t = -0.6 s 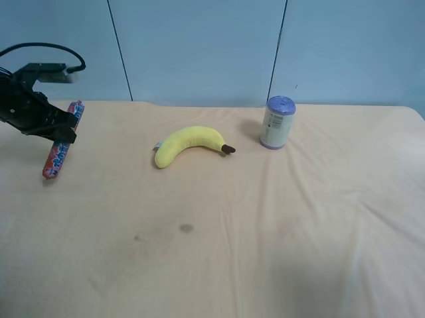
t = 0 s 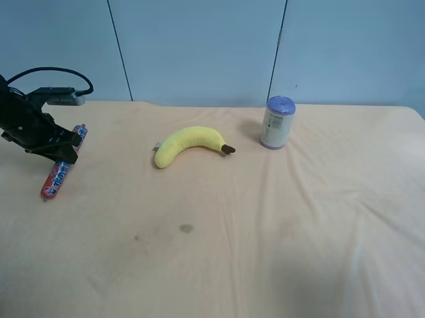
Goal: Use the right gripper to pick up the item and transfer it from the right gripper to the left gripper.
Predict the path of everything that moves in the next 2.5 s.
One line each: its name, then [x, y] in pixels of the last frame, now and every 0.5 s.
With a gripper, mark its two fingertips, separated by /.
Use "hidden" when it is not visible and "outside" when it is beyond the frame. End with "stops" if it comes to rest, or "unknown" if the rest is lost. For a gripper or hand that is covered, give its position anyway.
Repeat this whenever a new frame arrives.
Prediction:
red sausage with blue label: [64, 162] [68, 171] stops
black left gripper: [58, 160]/[75, 161] [44, 158]/[84, 160] [25, 155]/[60, 157] [5, 152]/[37, 154] [0, 191]/[7, 193] outside

